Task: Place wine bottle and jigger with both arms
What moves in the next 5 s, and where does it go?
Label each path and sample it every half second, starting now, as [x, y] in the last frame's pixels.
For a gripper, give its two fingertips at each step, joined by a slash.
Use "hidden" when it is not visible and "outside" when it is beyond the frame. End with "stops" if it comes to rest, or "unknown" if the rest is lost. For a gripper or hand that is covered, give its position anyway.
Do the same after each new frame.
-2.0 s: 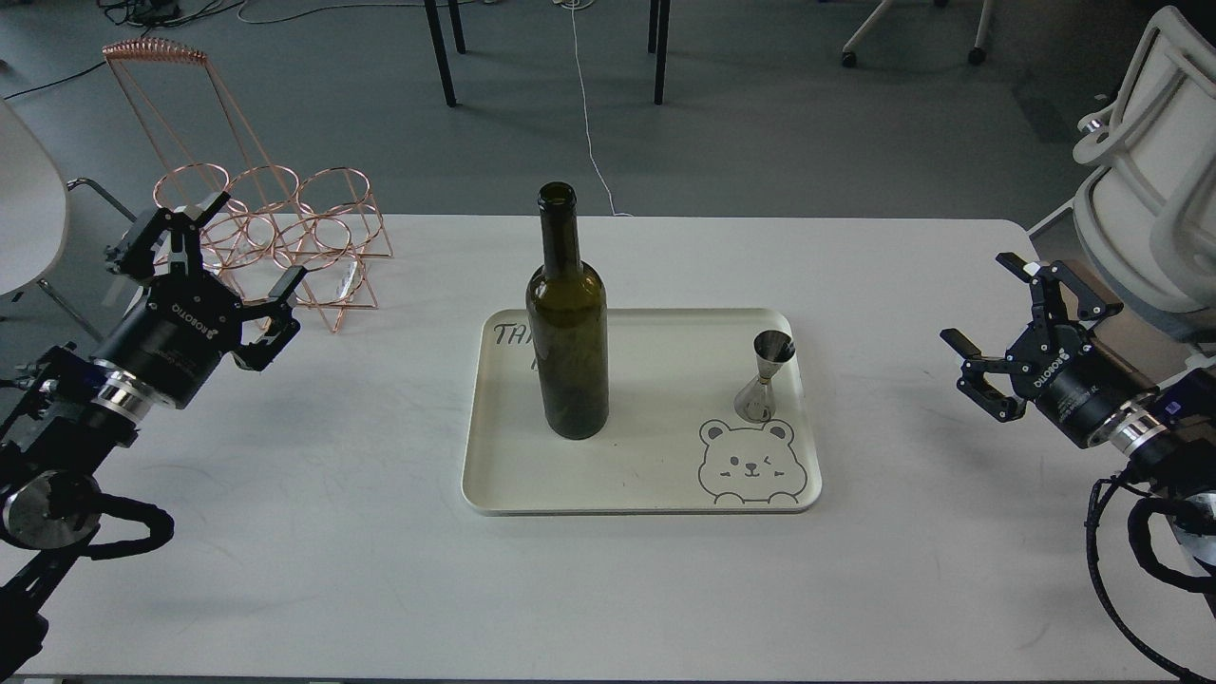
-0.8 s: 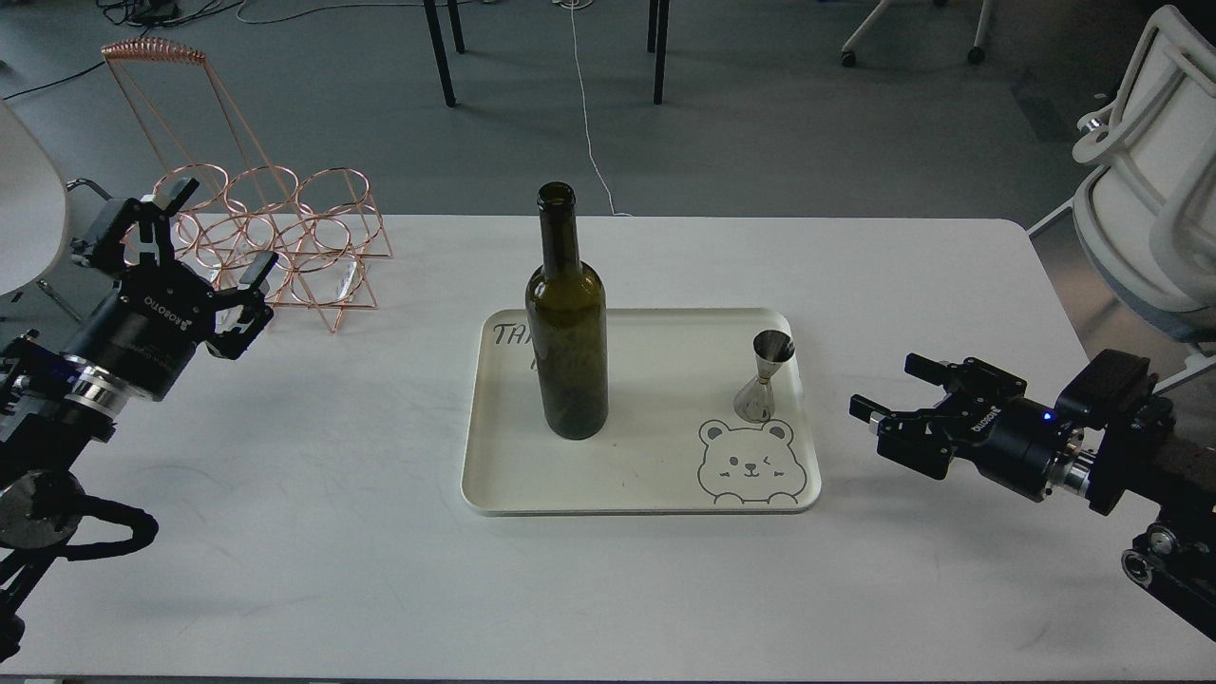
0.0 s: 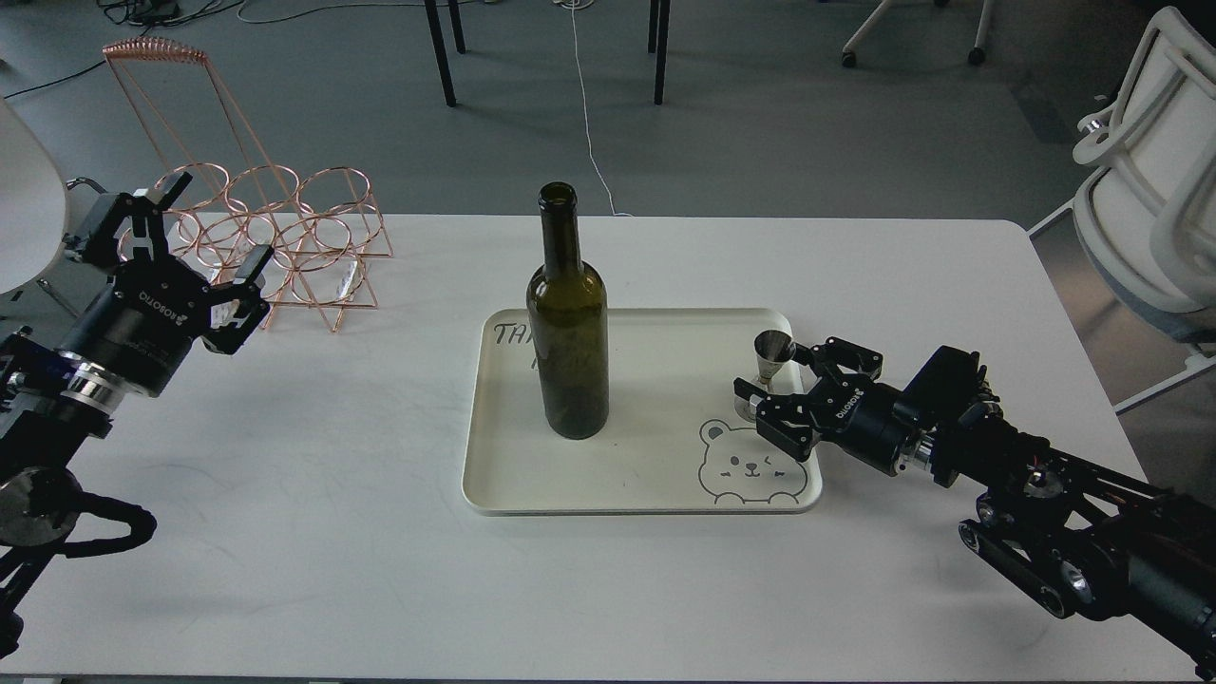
steel jigger: [764, 376] [769, 357] [902, 299] [982, 355] [977, 370] [965, 376] stops
robot's left gripper: [181, 175]/[262, 241] [180, 174]/[261, 240] [182, 170]/[264, 236] [191, 167]/[272, 234] [195, 168]/[275, 235] [195, 165]/[275, 232] [208, 168]/[283, 237] [287, 148]/[332, 214] [474, 234]/[428, 198] [572, 256]/[523, 200] [602, 245]/[558, 198]
robot's right gripper: [741, 379]/[764, 356] [745, 360]/[755, 350] [870, 289]/[883, 280] [958, 344]/[972, 339] [950, 361]/[967, 355] [934, 373]/[990, 352] [1004, 427]/[1063, 404] [1042, 192]/[1043, 246] [1068, 107]/[996, 182] [1054, 128]/[985, 201] [1054, 131]/[986, 204]

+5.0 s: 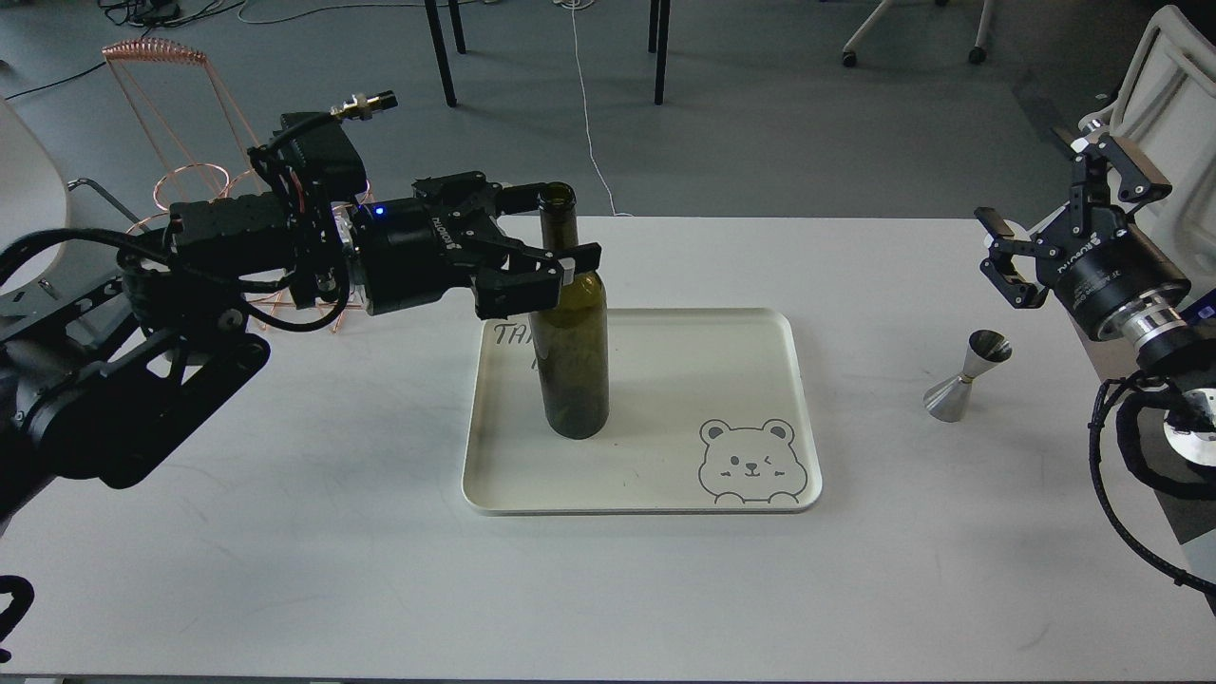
dark green wine bottle: [568, 323] [568, 323] [573, 326] [525, 266] [324, 101] [269, 98] [257, 110] [261, 127] [269, 137] [274, 153] [282, 177]
robot's left gripper: [602, 243]/[559, 197] [615, 247]/[580, 208] [629, 231]/[611, 212] [578, 137]/[573, 131] outside outside outside outside outside outside [265, 27]/[249, 24]

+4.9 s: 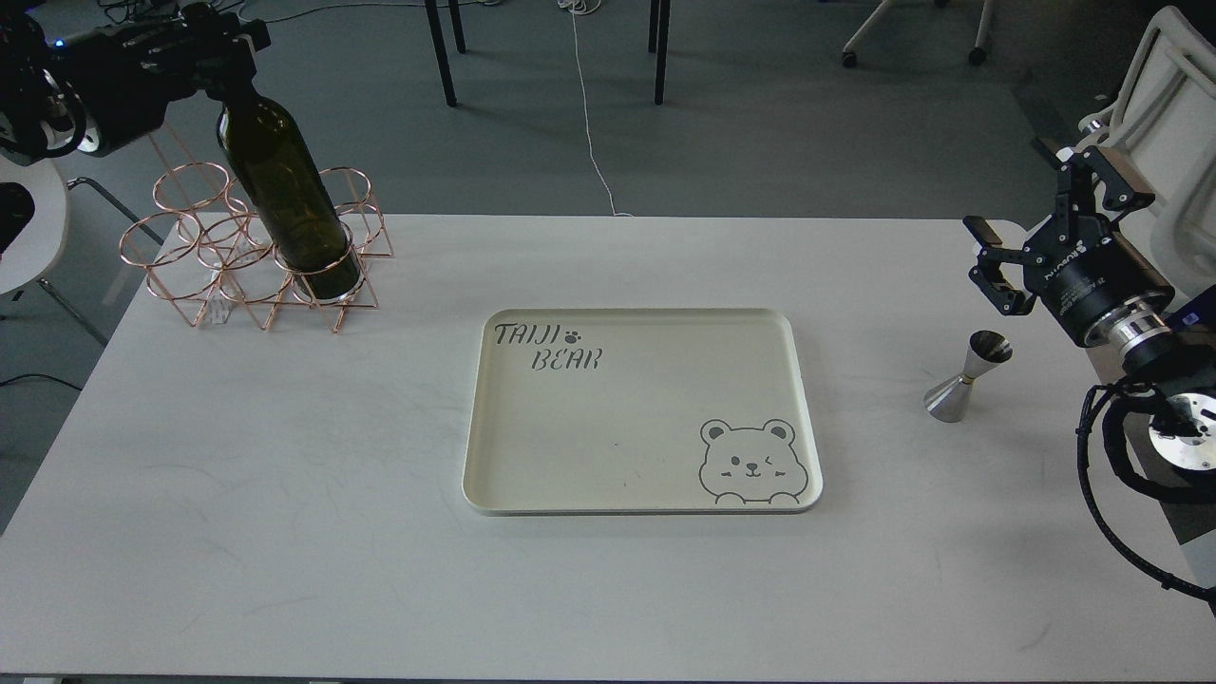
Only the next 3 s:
dark green wine bottle: [281, 175] [288, 192] [295, 209] stops
robot's left gripper: [263, 24]/[246, 21] [268, 45]/[245, 42] [282, 67]/[247, 64] [279, 60]/[211, 59] outside outside/[416, 75] unknown
robot's right gripper: [1039, 141]/[974, 213] [1039, 143]/[974, 214] [1038, 145]/[972, 216] [1038, 148]/[973, 219] [1041, 145]/[973, 218] [1002, 152]/[935, 224] unknown

